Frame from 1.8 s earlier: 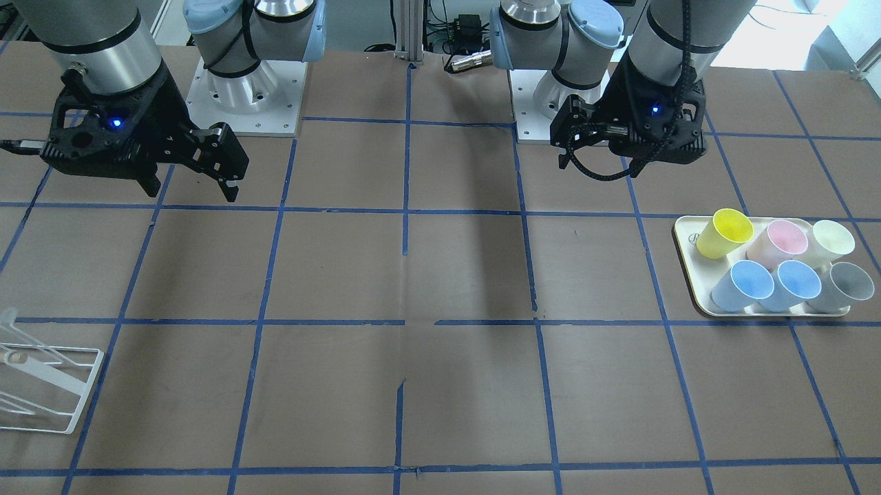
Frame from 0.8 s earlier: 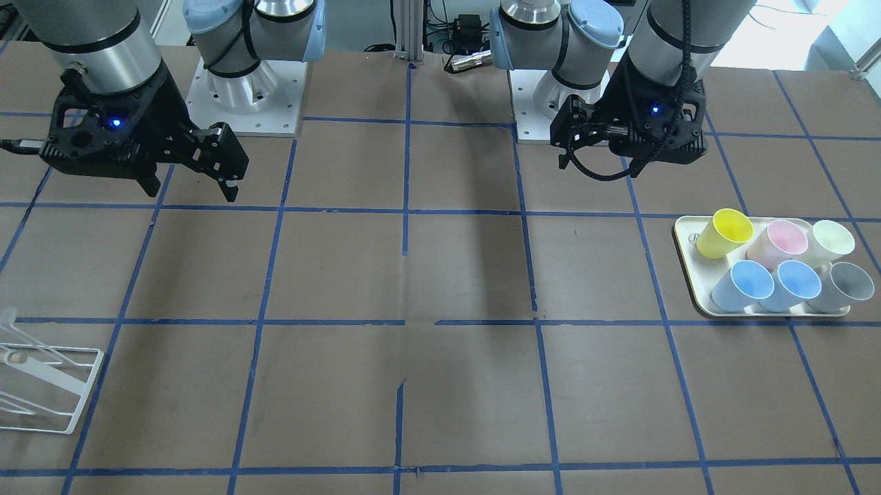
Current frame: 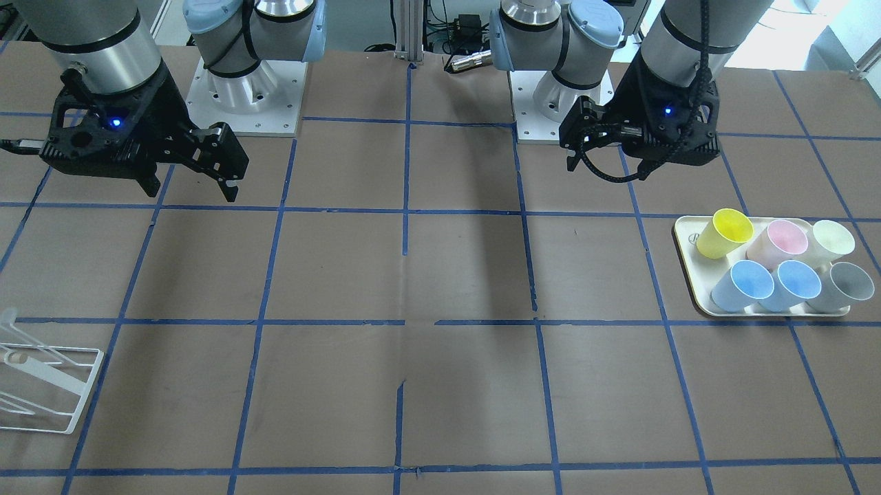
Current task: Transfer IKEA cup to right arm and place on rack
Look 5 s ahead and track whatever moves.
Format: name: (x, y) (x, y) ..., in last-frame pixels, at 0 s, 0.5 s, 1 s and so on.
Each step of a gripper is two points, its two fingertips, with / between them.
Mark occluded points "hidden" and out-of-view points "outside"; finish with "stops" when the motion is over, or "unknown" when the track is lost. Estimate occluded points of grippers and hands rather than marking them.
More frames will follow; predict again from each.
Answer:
robot's left gripper: (636, 176)/(572, 167) (681, 182)/(617, 176) (761, 211)/(700, 197) (809, 250)/(752, 228) (814, 279)/(759, 251) (824, 302)/(772, 272) (807, 314)/(760, 283) (798, 315)/(754, 284) (791, 315)/(750, 285) (777, 311)/(748, 289) (753, 296)/(752, 295)

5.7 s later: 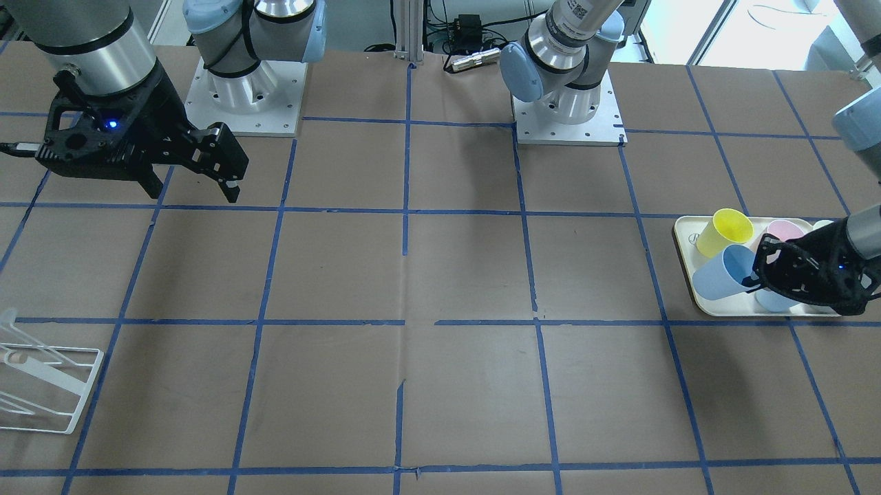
light blue cup: (724, 272) (660, 261) (562, 234) (488, 190) (422, 141) (382, 114) (359, 99) (352, 96) stops
robot's left gripper: (742, 287)/(741, 286) (683, 274)/(682, 273) (578, 247)/(577, 246) (479, 202)/(479, 201) (425, 157)/(425, 156) (386, 124)/(386, 123) (361, 106)/(361, 105) stops
robot's right gripper: (233, 194)/(163, 191) (231, 192)/(169, 194) (223, 165)/(186, 184) (240, 109)/(227, 155) (278, 56)/(274, 113) (299, 49)/(299, 107) (297, 51)/(299, 113) (300, 50)/(302, 112) (319, 48)/(318, 110) (322, 51)/(320, 109) (328, 60)/(326, 103)

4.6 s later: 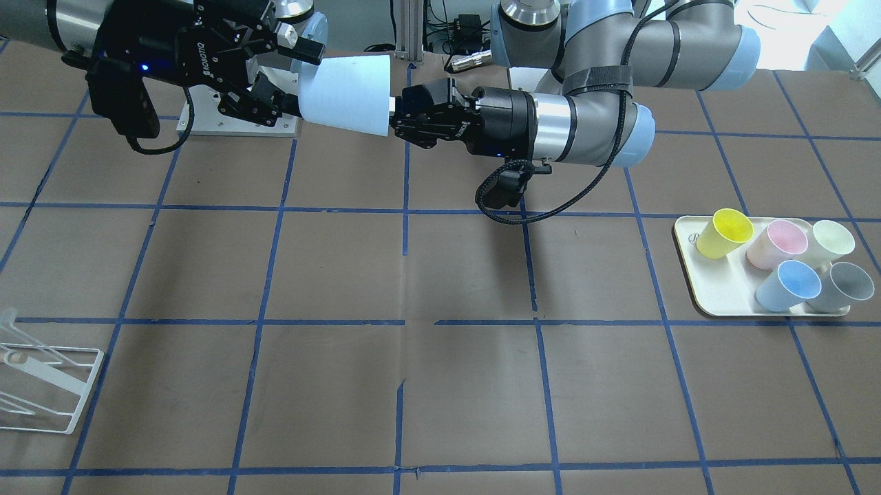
light blue cup: (346, 94) (350, 93) (338, 103) (314, 121) (291, 138) (214, 181) (124, 229) (35, 278) (17, 300) (24, 314) (31, 327)
robot's left gripper: (354, 108)/(354, 107) (354, 109)/(354, 108) (356, 112)/(358, 98) (374, 120)/(379, 94) (447, 172)/(438, 159) (548, 207)/(516, 206) (628, 205)/(578, 209) (637, 189)/(578, 192) (632, 180)/(571, 179) (639, 190)/(577, 189) (638, 196)/(576, 194)
robot's right gripper: (323, 52)/(321, 108) (328, 60)/(326, 103) (326, 60)/(324, 103) (313, 61)/(310, 105) (279, 96)/(264, 130) (193, 189)/(158, 200) (81, 239)/(31, 238) (12, 268)/outside outside (6, 303)/outside (13, 313)/outside

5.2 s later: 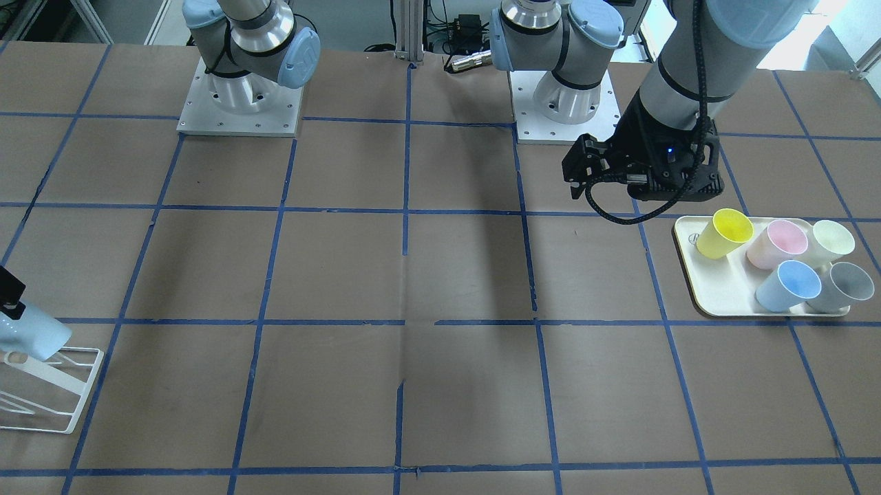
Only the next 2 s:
robot's right gripper: (15, 312)/outside (5, 277)/outside (60, 191)/outside (199, 163)/(126, 161) (248, 170)/(175, 168)

